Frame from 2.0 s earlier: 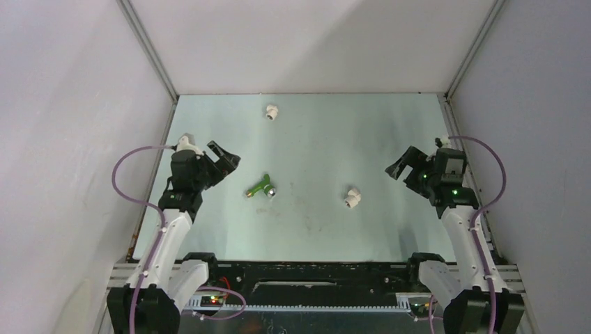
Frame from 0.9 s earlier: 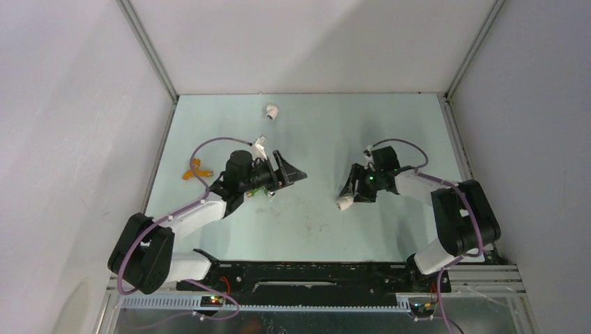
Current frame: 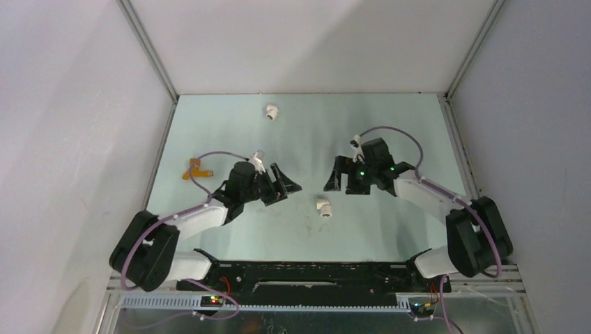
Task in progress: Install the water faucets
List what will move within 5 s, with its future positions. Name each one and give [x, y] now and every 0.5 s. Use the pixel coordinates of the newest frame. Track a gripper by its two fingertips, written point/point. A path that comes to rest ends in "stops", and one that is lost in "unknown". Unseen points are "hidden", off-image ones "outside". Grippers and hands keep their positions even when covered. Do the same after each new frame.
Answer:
white pipe elbow fitting: [324, 209] [328, 211] [341, 194] [346, 187] [346, 188] [345, 188] [342, 188] [335, 186] [322, 181] [310, 175] [308, 175]
robot's left gripper: [288, 195]/[300, 187] [328, 214]/[335, 204] [332, 215]/[338, 202] [318, 198]/[334, 193] [332, 184]/[344, 182] [337, 186]/[345, 184] [338, 187]/[343, 184] [318, 186]/[331, 183] [293, 178]/[305, 177] [305, 177]/[306, 176] [312, 180]/[312, 179]
robot's right gripper: [325, 189]/[345, 192] [345, 188]/[363, 196] [346, 194]/[364, 203] [348, 193]/[362, 204] [351, 188]/[358, 196] [350, 187]/[352, 191] [346, 185]/[348, 188] [344, 181]/[344, 181] [332, 182]/[332, 182] [318, 173]/[318, 173] [315, 174]/[315, 174]

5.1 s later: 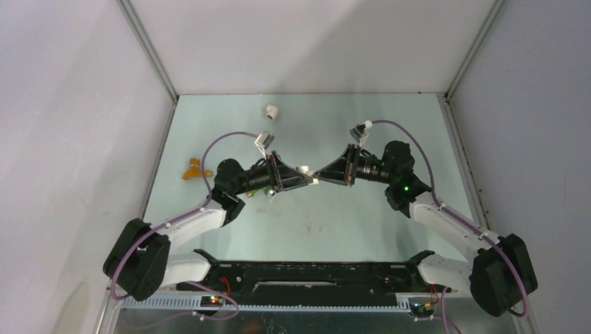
white pipe elbow fitting: [307, 175] [308, 177] [308, 178] hidden hidden [267, 181] [278, 186] [266, 192] [263, 203] [266, 201] [271, 198]
green faucet: [262, 187] [262, 187] [262, 187] [262, 187] [264, 189] [268, 193] [272, 198] [275, 200] [277, 201] [279, 199] [284, 197]
robot's left gripper: [312, 180]/[313, 178] [311, 175]/[310, 173] [310, 176]/[310, 175] [254, 176]/[262, 175] [238, 175]/[246, 174] [262, 180]/[270, 179] [290, 189]/[298, 189] [249, 196]/[257, 195] [262, 200]/[270, 200] [261, 198]/[269, 197] [269, 195]/[276, 195]
robot's right gripper: [315, 174]/[315, 174] [315, 175]/[315, 175] [315, 175]/[318, 178] [324, 190]/[341, 195] [334, 202]/[353, 207] [333, 206]/[351, 212] [323, 209]/[340, 217] [315, 210]/[330, 218] [310, 207]/[324, 216] [290, 190]/[300, 199] [283, 188]/[290, 197]

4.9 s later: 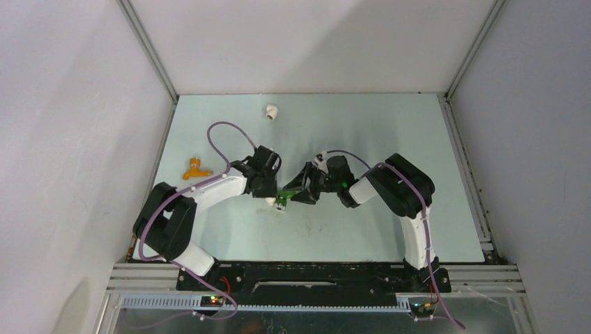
white pipe elbow fitting: [271, 198] [274, 198] [273, 202] [276, 206] [281, 213] stops
green faucet: [284, 197] [287, 197] [286, 199] [287, 201] [289, 201] [290, 205] [291, 208] stops
robot's left gripper: [268, 196]/[275, 195] [273, 195]/[280, 195] [271, 198]/[278, 198] [272, 202]/[279, 202] [278, 210]/[284, 210] [272, 211]/[279, 210] [273, 206]/[280, 205] [272, 206]/[278, 204] [267, 209]/[273, 206] [273, 211]/[279, 208] [273, 211]/[279, 208]
robot's right gripper: [284, 188]/[291, 197] [281, 189]/[285, 195] [279, 193]/[283, 197] [279, 194]/[282, 196] [277, 194]/[280, 195] [285, 201]/[287, 202] [283, 206]/[287, 208] stops

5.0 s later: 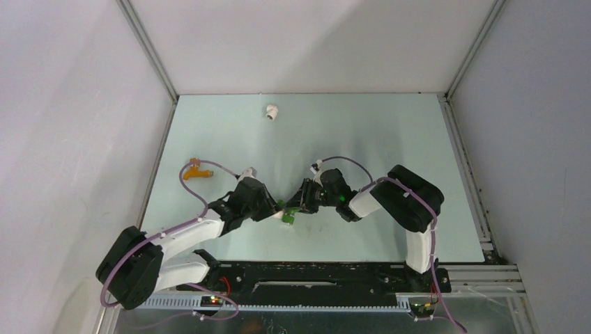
white pipe elbow fitting: [277, 212] [276, 197] [283, 188] [297, 185] [301, 186] [300, 188] [300, 189] [299, 190] [299, 188] [301, 187] [304, 190]
green faucet: [290, 212] [333, 181] [353, 175] [345, 199] [334, 205] [338, 207] [334, 206] stops
robot's left gripper: [273, 211]/[279, 208] [265, 193]/[272, 193] [284, 184]/[289, 186] [299, 182]/[300, 185] [304, 184]/[300, 185] [303, 186]/[298, 187] [303, 185]/[299, 186] [303, 189]/[300, 190] [303, 187]/[300, 189] [304, 187]/[302, 189] [306, 188]/[305, 191]
robot's right gripper: [284, 205]/[287, 207] [314, 172]/[318, 170] [354, 175]/[358, 173] [341, 198]/[342, 193] [328, 203]/[329, 198] [334, 205]/[335, 199] [328, 200]/[330, 195] [326, 203]/[328, 198] [323, 206]/[325, 201] stops

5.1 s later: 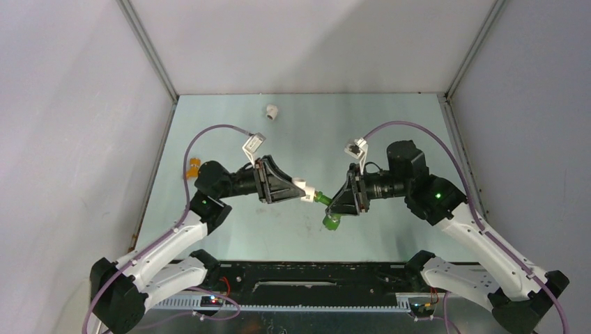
white pipe elbow fitting: [304, 190] [307, 204] [310, 202] [310, 203] [310, 202] [309, 201] [307, 196] [304, 190] [298, 186] [290, 183] [287, 183]
green faucet: [331, 209] [337, 205] [335, 201] [322, 191] [315, 191] [313, 194] [311, 194] [310, 192] [319, 193] [332, 195] [327, 196]
robot's left gripper: [306, 189]/[305, 192] [309, 205]/[308, 208] [309, 194]/[310, 196] [309, 199]/[312, 198] [309, 199]/[312, 198] [308, 199]/[312, 198] [309, 197]/[312, 193] [310, 189]/[312, 184] [306, 186]/[307, 182] [288, 178]/[288, 178] [288, 180]/[286, 181]
robot's right gripper: [326, 208]/[327, 204] [325, 194]/[326, 190] [333, 189]/[334, 186] [316, 176]/[318, 172] [300, 184]/[304, 180] [303, 187]/[306, 183] [302, 185]/[306, 182] [299, 190]/[303, 187] [311, 184]/[315, 182] [328, 189]/[330, 185] [313, 196]/[314, 192]

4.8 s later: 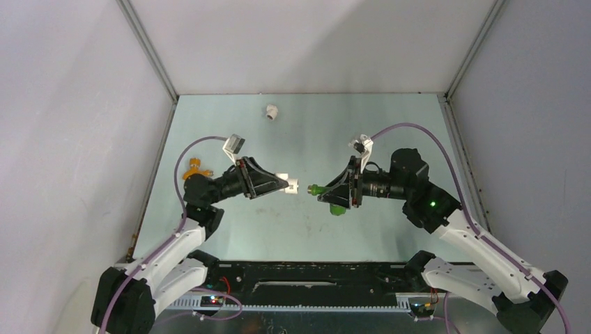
green faucet: [330, 197] [322, 195] [320, 193] [319, 191] [318, 191] [317, 191] [316, 191] [315, 193] stops
robot's left gripper: [289, 181]/[287, 181] [287, 180]/[284, 181] [287, 180]/[285, 181] [287, 180]/[284, 181] [286, 180]/[283, 181] [286, 180]/[283, 181] [287, 179]/[284, 180] [286, 180]/[284, 183] [286, 182]/[285, 188] [287, 184]/[286, 193] [287, 184]/[287, 194]
robot's right gripper: [318, 195]/[320, 191] [308, 194]/[309, 190] [308, 191]/[310, 186] [305, 189]/[307, 185] [304, 190]/[306, 185] [303, 190]/[305, 186] [301, 191]/[303, 187] [300, 191]/[302, 188] stops

